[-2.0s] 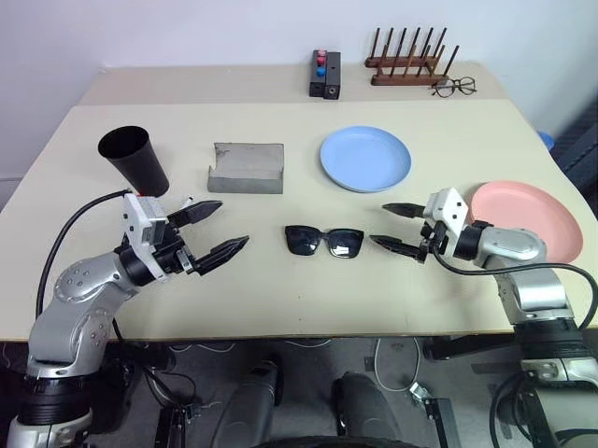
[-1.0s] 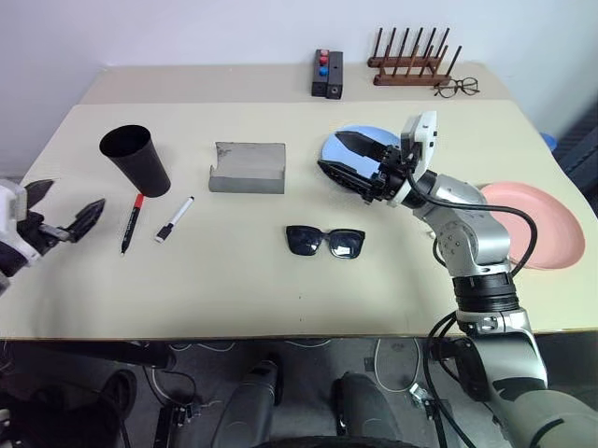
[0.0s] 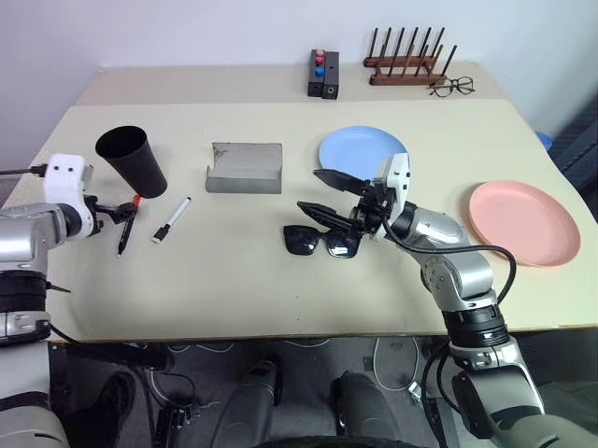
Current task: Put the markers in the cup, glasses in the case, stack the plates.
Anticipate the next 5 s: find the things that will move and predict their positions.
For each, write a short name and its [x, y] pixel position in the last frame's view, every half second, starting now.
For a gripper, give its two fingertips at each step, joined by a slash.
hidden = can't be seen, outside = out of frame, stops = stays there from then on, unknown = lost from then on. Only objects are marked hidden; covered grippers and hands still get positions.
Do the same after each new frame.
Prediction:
black marker with red cap: [130, 225] [114, 242] [98, 260] [86, 273] [85, 274] [85, 276] [91, 249] [74, 105] [72, 80] [102, 124] hidden
left gripper: [121, 216]/[136, 206] [112, 237]/[126, 229] [103, 258]/[115, 252] [97, 272]/[113, 268] [92, 270]/[105, 267] [94, 262]/[100, 261] [95, 239]/[100, 237] [70, 93]/[77, 94] [57, 63]/[70, 62] [79, 97]/[106, 100] [102, 103]/[149, 118]
right gripper: [313, 172]/[297, 203] [313, 173]/[297, 204] [312, 174]/[296, 205] [312, 175]/[296, 207] [307, 180]/[292, 212] [309, 181]/[293, 213] [315, 188]/[302, 220] [315, 175]/[302, 206] [321, 166]/[305, 196] [325, 164]/[309, 193] [321, 168]/[306, 197]

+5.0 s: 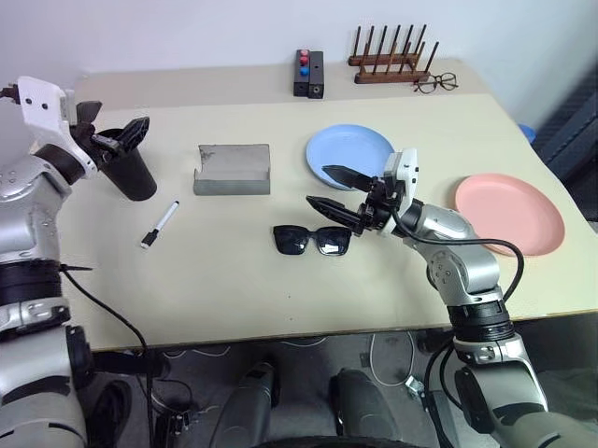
white marker with black cap: [169, 221] [169, 221] [169, 221] [161, 229] [130, 260] [127, 270] [125, 272] [123, 271] [160, 199] [86, 86] hidden
left gripper: [102, 103]/[149, 118] [134, 157]/[176, 169] [163, 222]/[180, 217] [163, 234]/[172, 231] [130, 261]/[138, 259] [124, 265]/[144, 263] [126, 262]/[151, 266] [132, 256]/[145, 256] [165, 183]/[172, 184] [75, 66]/[84, 66] [56, 64]/[78, 64]
right gripper: [321, 168]/[306, 197] [318, 167]/[302, 196] [321, 172]/[305, 201] [321, 171]/[304, 200] [321, 172]/[304, 201] [317, 175]/[301, 205] [315, 178]/[299, 208] [318, 183]/[301, 212] [322, 194]/[310, 226] [328, 180]/[314, 210] [329, 175]/[315, 205]

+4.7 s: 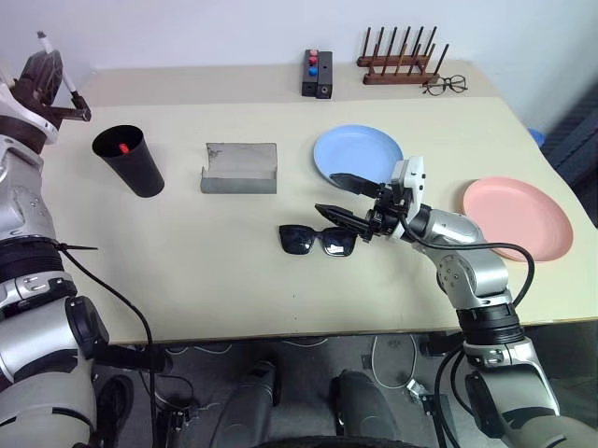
gray glasses case: [240, 169] [240, 169] [240, 169] [240, 169] [240, 169] [238, 176] [235, 183] [230, 192] [227, 217] [226, 232] [226, 232]
left gripper: [50, 50]/[59, 50] [60, 73]/[91, 74] [100, 93]/[145, 100] [229, 115]/[259, 142] [235, 168]/[256, 194] [241, 181]/[256, 198] [247, 194]/[255, 202] [248, 208]/[252, 215] [243, 231]/[245, 243] [242, 234]/[240, 258] [273, 206]/[270, 244]
right gripper: [329, 175]/[315, 205] [329, 174]/[315, 204] [333, 172]/[318, 201] [354, 168]/[335, 194] [380, 175]/[360, 200] [376, 175]/[355, 200] [371, 175]/[351, 201] [369, 175]/[349, 201] [367, 175]/[348, 202] [371, 179]/[354, 207] [383, 192]/[368, 222]

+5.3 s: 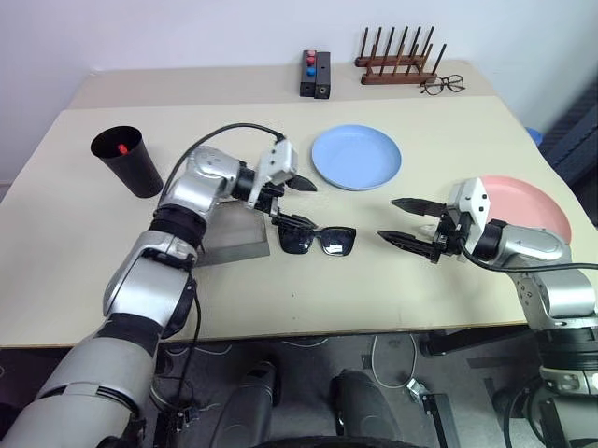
black sunglasses: [319, 241] [318, 240] [318, 240] [319, 238] [310, 196] [251, 203] [226, 220] [225, 238] [224, 245] [224, 238] [225, 245]
left gripper: [318, 189]/[318, 227] [320, 216]/[321, 234] [321, 233]/[322, 240] [321, 231]/[323, 235] [311, 191]/[313, 197] [254, 197]/[256, 202] [230, 215]/[231, 219] [229, 236]/[231, 240] [227, 245]/[229, 251] [231, 234]/[232, 259] [225, 243]/[225, 277]
right gripper: [391, 202]/[377, 232] [395, 199]/[379, 229] [399, 196]/[380, 225] [398, 192]/[378, 221] [397, 190]/[377, 219] [387, 189]/[369, 218] [383, 189]/[365, 219] [384, 194]/[367, 223] [384, 195]/[367, 224] [383, 189]/[365, 218] [382, 189]/[364, 218]

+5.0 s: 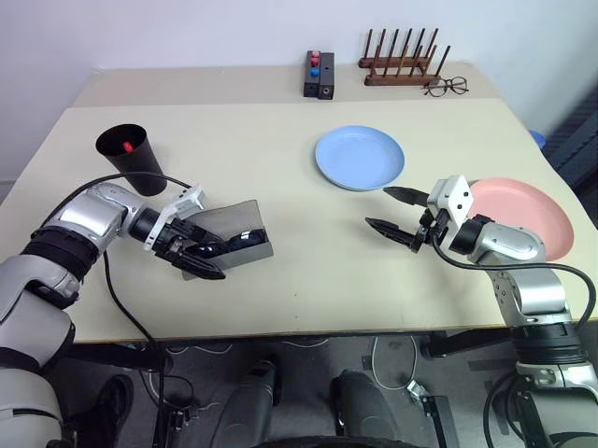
gray glasses case: [223, 240] [223, 241] [223, 241] [223, 241] [222, 245] [222, 262] stops
black sunglasses: [225, 245] [224, 245] [224, 245] [224, 245] [222, 248] [222, 261] hidden hidden hidden hidden hidden
pink plate: [519, 219] [519, 219] [519, 219] [519, 219] [519, 219] [519, 219] [519, 219] [519, 219] [519, 219] [519, 219] [516, 206]
left gripper: [225, 243]/[225, 277] [227, 231]/[225, 261] [229, 203]/[229, 223] [221, 167]/[222, 174] [225, 210]/[226, 214] [228, 240]/[230, 244] [226, 247]/[228, 251] [230, 232]/[232, 236] [234, 133]/[239, 154] [261, 168]/[265, 203] [260, 173]/[266, 213]
right gripper: [382, 189]/[364, 218] [381, 189]/[363, 218] [378, 187]/[360, 216] [377, 187]/[360, 216] [377, 187]/[359, 217] [376, 190]/[359, 219] [372, 197]/[360, 227] [370, 195]/[359, 226] [406, 183]/[390, 209] [498, 208]/[476, 233] [500, 221]/[490, 229]

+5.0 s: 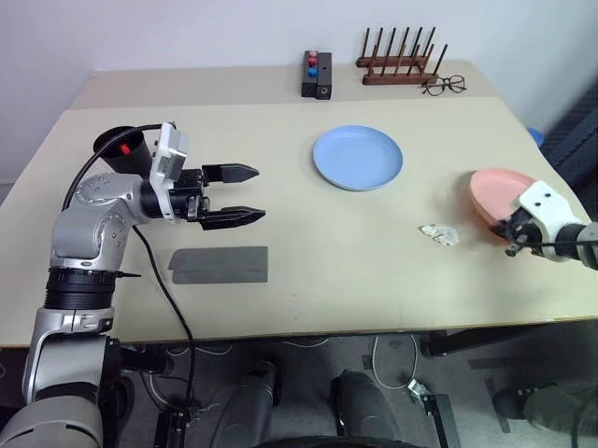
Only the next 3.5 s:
pink plate: [516, 206] [434, 130] [352, 155] [361, 157] stops
crumpled white tissue: [440, 234] [440, 234] [440, 234] [440, 234] [434, 216] [406, 124] [357, 173] [363, 173]
left gripper: [260, 173]/[266, 213] [234, 154]/[253, 189] [222, 166]/[246, 198] [246, 183]/[264, 219] [260, 182]/[276, 221] [243, 163]/[266, 199] [233, 167]/[261, 199] [214, 175]/[237, 207]
right gripper: [500, 221]/[490, 229] [417, 149]/[407, 160] [354, 159]/[342, 180] [411, 160]/[386, 188] [448, 206]/[429, 225] [411, 120]/[405, 129] [387, 148]/[361, 168] [410, 181]/[399, 211]

